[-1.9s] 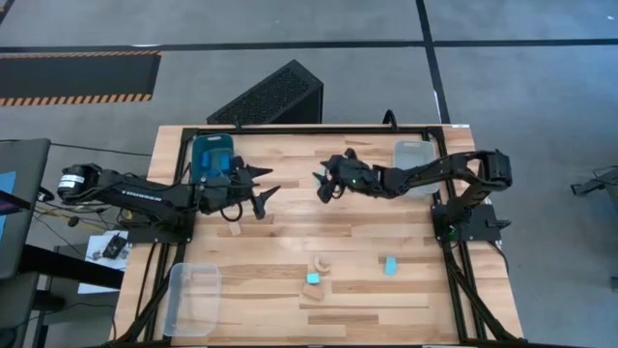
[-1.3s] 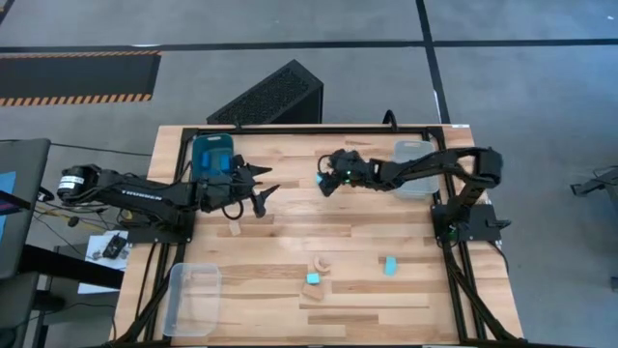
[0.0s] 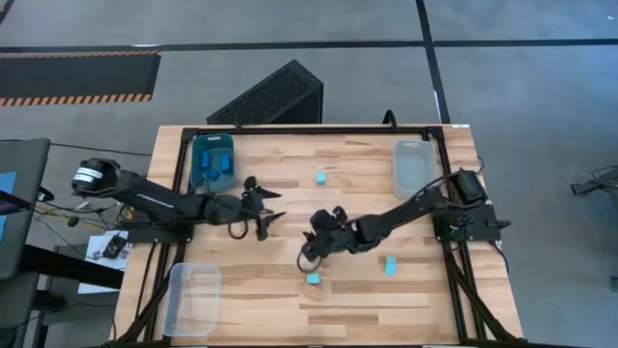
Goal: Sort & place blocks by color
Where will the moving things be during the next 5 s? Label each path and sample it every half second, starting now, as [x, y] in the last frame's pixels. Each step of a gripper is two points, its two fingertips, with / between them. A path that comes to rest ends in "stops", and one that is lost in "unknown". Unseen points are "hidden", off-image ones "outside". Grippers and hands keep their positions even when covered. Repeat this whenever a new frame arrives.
light blue cube block: [321, 178] [321, 178] [321, 178] [321, 178] [321, 178] [315, 178] [247, 171] stops
robot's left gripper: [282, 196]/[286, 212] [307, 182]/[312, 196] [294, 173]/[300, 187] [279, 165]/[284, 181] [274, 155]/[280, 170] [271, 164]/[277, 178] [255, 163]/[262, 178] [239, 153]/[246, 167] [231, 152]/[239, 167] [227, 148]/[236, 163] [235, 148]/[245, 162]
robot's right gripper: [302, 233]/[311, 224] [344, 228]/[354, 219] [323, 191]/[331, 180] [319, 181]/[322, 169] [322, 185]/[324, 170] [319, 183]/[321, 178] [303, 183]/[306, 175] [258, 175]/[265, 164] [240, 174]/[247, 163] [247, 166]/[251, 160] [245, 162]/[245, 162]

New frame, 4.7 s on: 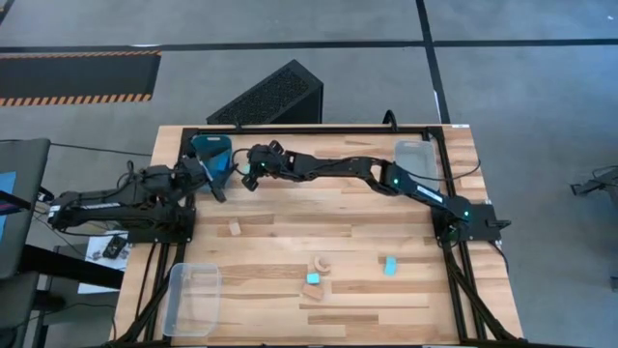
light blue cube block: [245, 169] [247, 170] [248, 173] hidden hidden hidden [297, 216] hidden [299, 216] stops
robot's left gripper: [229, 149]/[238, 163] [236, 147]/[246, 161] [235, 146]/[245, 160] [234, 145]/[245, 159] [239, 158]/[247, 174] [242, 180]/[244, 198] [243, 189]/[244, 208] [245, 192]/[246, 210] [253, 194]/[256, 211] [266, 191]/[270, 208] [269, 192]/[272, 208]
robot's right gripper: [248, 162]/[249, 162] [246, 163]/[246, 163] [249, 169]/[249, 169] [263, 182]/[263, 182] [300, 206]/[300, 206] [291, 208]/[291, 207] [277, 196]/[277, 196] [301, 206]/[302, 205] [298, 216]/[300, 210] [296, 230]/[298, 210] [297, 230]/[296, 213]

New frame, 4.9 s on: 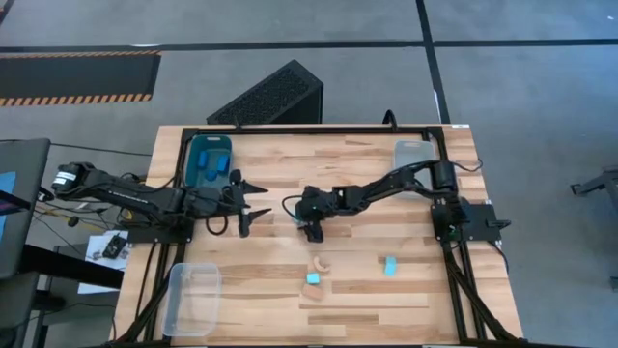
light blue cube block: [298, 217] [296, 219] [291, 209] [283, 205] [278, 203] [276, 204] [276, 203] [260, 220] [232, 250] [204, 279] [200, 289]
robot's left gripper: [268, 191]/[271, 208] [273, 195]/[275, 212] [272, 190]/[276, 204] [274, 196]/[277, 209] [276, 195]/[278, 208] [277, 200]/[278, 210] [277, 203]/[277, 209] [253, 198]/[255, 205] [227, 245]/[227, 252] [200, 278]/[198, 287] [197, 281]/[195, 292]
robot's right gripper: [297, 229]/[297, 211] [297, 229]/[297, 218] [290, 214]/[292, 205] [280, 208]/[283, 199] [278, 208]/[281, 199] [276, 210]/[278, 201] [276, 209]/[278, 200] [280, 217]/[286, 202] [288, 225]/[293, 210] [296, 230]/[300, 214] [326, 212]/[333, 198]

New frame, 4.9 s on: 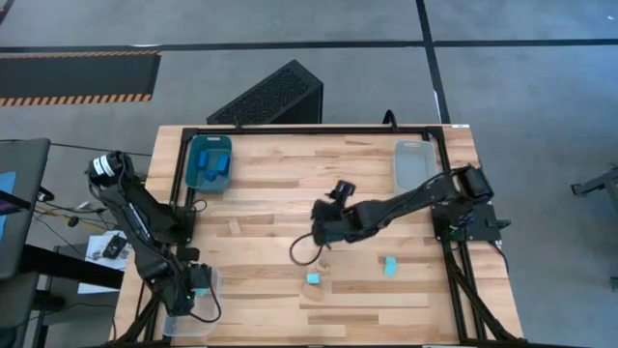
robot's left gripper: [196, 281]/[194, 293] [205, 272]/[202, 284] [232, 233]/[233, 246] [260, 231]/[260, 244] [266, 227]/[266, 239] [268, 222]/[267, 234] [267, 223]/[266, 235] [264, 221]/[265, 232] [260, 214]/[262, 225] stops
robot's right gripper: [319, 211]/[325, 197] [357, 242]/[363, 230] [401, 271]/[409, 260] [399, 268]/[412, 263] [398, 280]/[407, 276] [370, 262]/[374, 255] [370, 253]/[365, 246] [371, 259]/[360, 244] [376, 259]/[364, 245] [372, 258]/[362, 246] [371, 253]/[367, 246]

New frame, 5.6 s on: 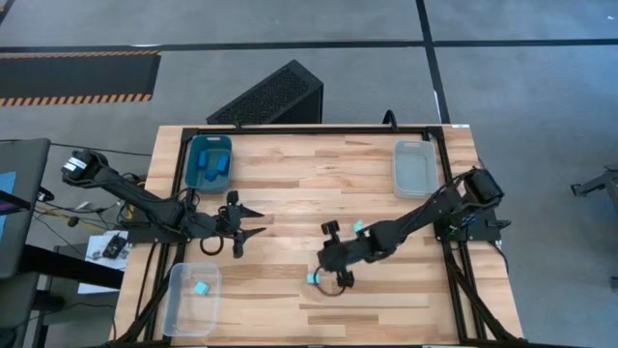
light blue half-round block: [359, 228] hidden hidden hidden hidden [342, 209] [324, 203] [320, 203] [317, 208] [316, 212] [317, 207]
robot's left gripper: [265, 216]/[266, 227] [265, 212]/[267, 224] [273, 221]/[275, 233] [273, 223]/[275, 234] [273, 222]/[275, 233] [273, 221]/[275, 232] [275, 217]/[277, 228] [285, 212]/[288, 223] [310, 199]/[313, 212] [312, 202]/[314, 214] [309, 197]/[312, 210]
robot's right gripper: [318, 258]/[317, 252] [340, 224]/[340, 219] [362, 228]/[366, 213] [364, 222]/[370, 208] [364, 223]/[366, 217] [347, 213]/[347, 212] [328, 207]/[329, 206] [323, 206]/[324, 205] [319, 213]/[320, 211] [319, 216]/[319, 215] [320, 211]/[321, 209]

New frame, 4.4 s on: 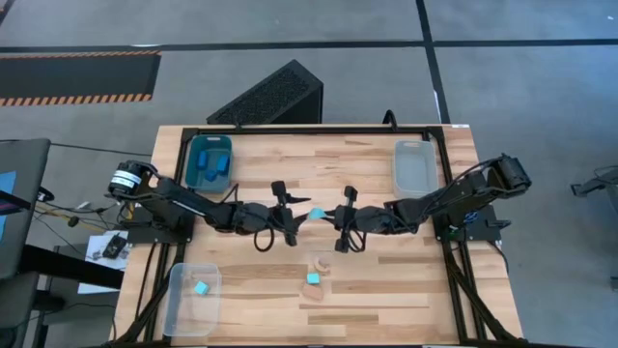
light blue half-round block: [316, 214] [317, 207] [317, 207] [318, 207] [319, 208] [319, 207] [311, 208] [290, 225] [244, 296] [208, 301] [197, 293]
robot's left gripper: [311, 200]/[314, 213] [310, 203]/[313, 214] [315, 201]/[317, 214] [317, 203]/[318, 212] [318, 206]/[318, 209] [317, 205]/[317, 208] [311, 205]/[312, 208] [284, 223]/[284, 226] [242, 294]/[241, 297] [208, 297]/[208, 298] [192, 283]/[193, 287]
robot's right gripper: [319, 216]/[319, 215] [320, 211]/[320, 209] [321, 210]/[321, 209] [320, 212]/[320, 212] [320, 216]/[320, 215] [319, 213]/[319, 211] [317, 211]/[318, 206] [316, 190]/[318, 184] [315, 185]/[317, 180] stops

